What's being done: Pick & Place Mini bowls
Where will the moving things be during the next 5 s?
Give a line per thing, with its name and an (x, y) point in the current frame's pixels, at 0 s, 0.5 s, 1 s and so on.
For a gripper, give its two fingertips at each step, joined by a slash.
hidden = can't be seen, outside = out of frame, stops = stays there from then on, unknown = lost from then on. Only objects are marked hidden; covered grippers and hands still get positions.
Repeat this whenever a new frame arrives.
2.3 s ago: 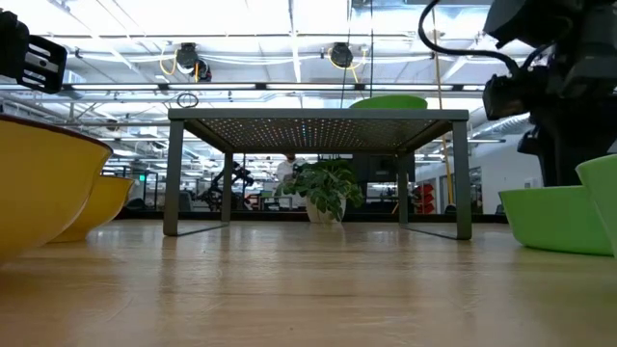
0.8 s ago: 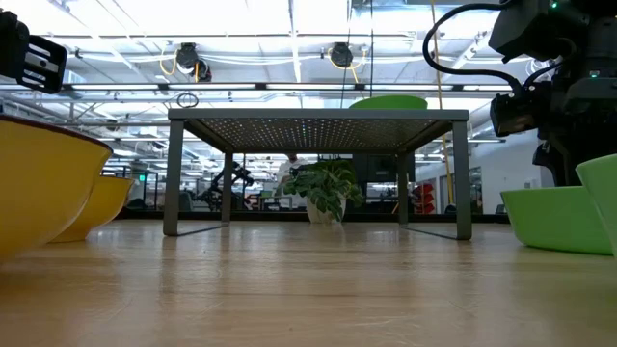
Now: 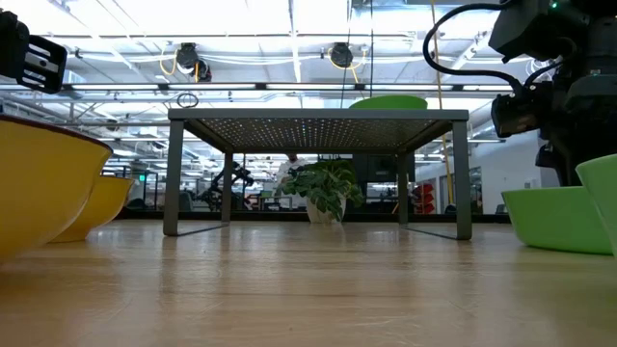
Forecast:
green mini bowl: (570, 220) (578, 220) (586, 220) (582, 163) (560, 81) (538, 23) (518, 3) (473, 1) (407, 1) (360, 20) (361, 52)
robot's right gripper: (569, 190)/(566, 192) (567, 191)/(567, 191) (572, 190)/(572, 190) (565, 164)/(565, 164) (536, 106)/(536, 106) (504, 58)/(504, 58) (487, 26)/(487, 26) (461, 10)/(461, 10) (408, 1)/(408, 1) (365, 16)/(365, 16) (385, 64)/(385, 64)

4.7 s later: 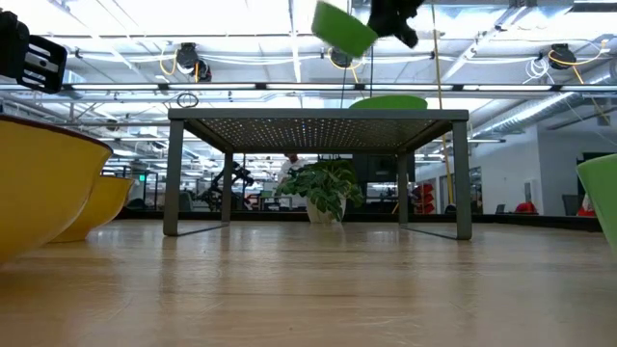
green mini bowl: (343, 30) (373, 67) (386, 81) (386, 82) (387, 85) (387, 86) (387, 93) (387, 104) stops
robot's right gripper: (367, 36)/(367, 36) (394, 69)/(394, 69) (405, 84)/(405, 84) (405, 88)/(405, 88) (405, 87)/(405, 88) (405, 87)/(405, 88) (404, 87)/(406, 88) (400, 84)/(406, 91) (388, 71)/(394, 80) (398, 64)/(403, 75) (395, 75)/(400, 87)

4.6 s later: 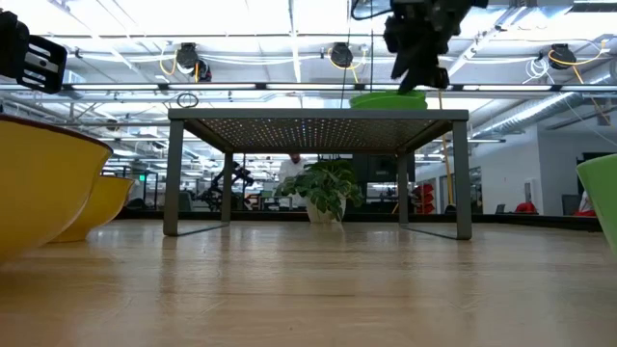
green mini bowl: (615, 207) (615, 207) (615, 207) (615, 207) (615, 207) (615, 208) (615, 211) (613, 219) (603, 221) stops
robot's right gripper: (402, 73)/(407, 84) (391, 65)/(395, 78) outside outside outside/(596, 77) outside outside (592, 214)/(574, 204) (557, 203)/(540, 193) (586, 179)/(567, 176) (590, 183)/(576, 187)

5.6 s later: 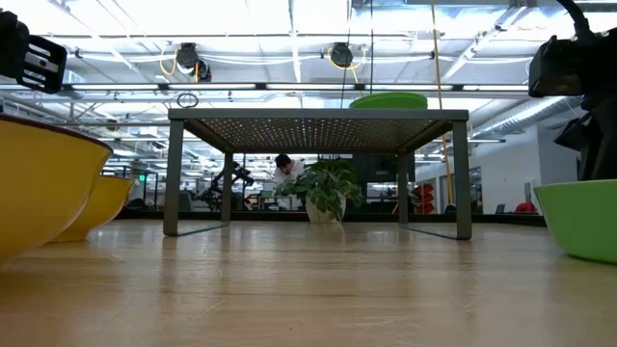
green mini bowl: (602, 221) (602, 221) (602, 221) (604, 221) (604, 221) (606, 221) (608, 221) (607, 221) (605, 221) (607, 221) (614, 217)
robot's right gripper: (585, 183)/(579, 185) (583, 183)/(580, 184) (583, 187)/(581, 188) (591, 202)/(588, 202) (591, 202)/(588, 202) (591, 202)/(589, 202) (588, 187)/(585, 188) (588, 187)/(585, 188) (586, 187)/(585, 188) (586, 187)/(585, 187) (603, 186)/(603, 186)

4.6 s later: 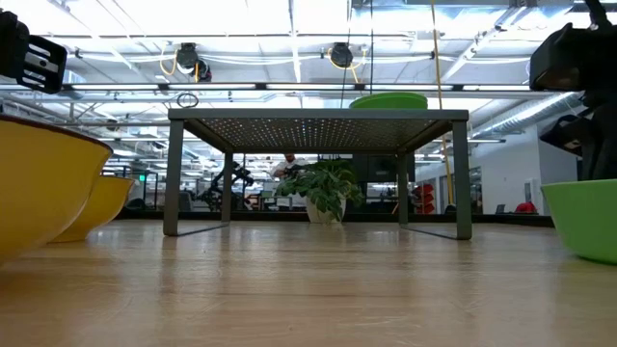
green mini bowl: (607, 221) (615, 216) (615, 198) hidden hidden (604, 15) hidden hidden (350, 0) (358, 53) (378, 80)
robot's right gripper: (586, 187)/(586, 187) (611, 183)/(611, 183) (613, 171)/(613, 171) outside outside (561, 18)/(561, 18) outside outside outside (373, 53)/(373, 53) (393, 83)/(393, 83)

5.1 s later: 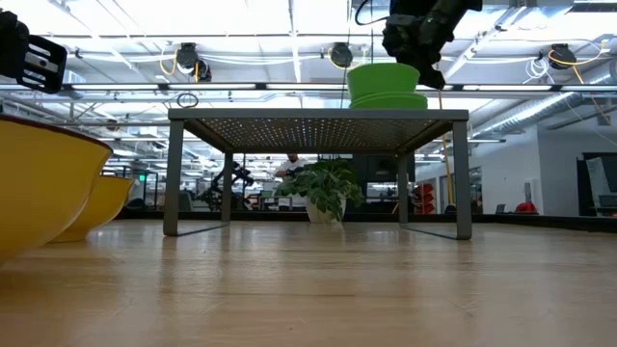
green mini bowl: (383, 84) (388, 90) (389, 101) stops
robot's right gripper: (398, 86)/(398, 86) (403, 93)/(403, 93) (401, 90)/(403, 92) (403, 70)/(405, 75) (439, 38)/(440, 42) (472, 72)/(473, 76) (466, 65)/(464, 71) (502, 22)/(496, 29) outside outside (517, 18)/(517, 18)

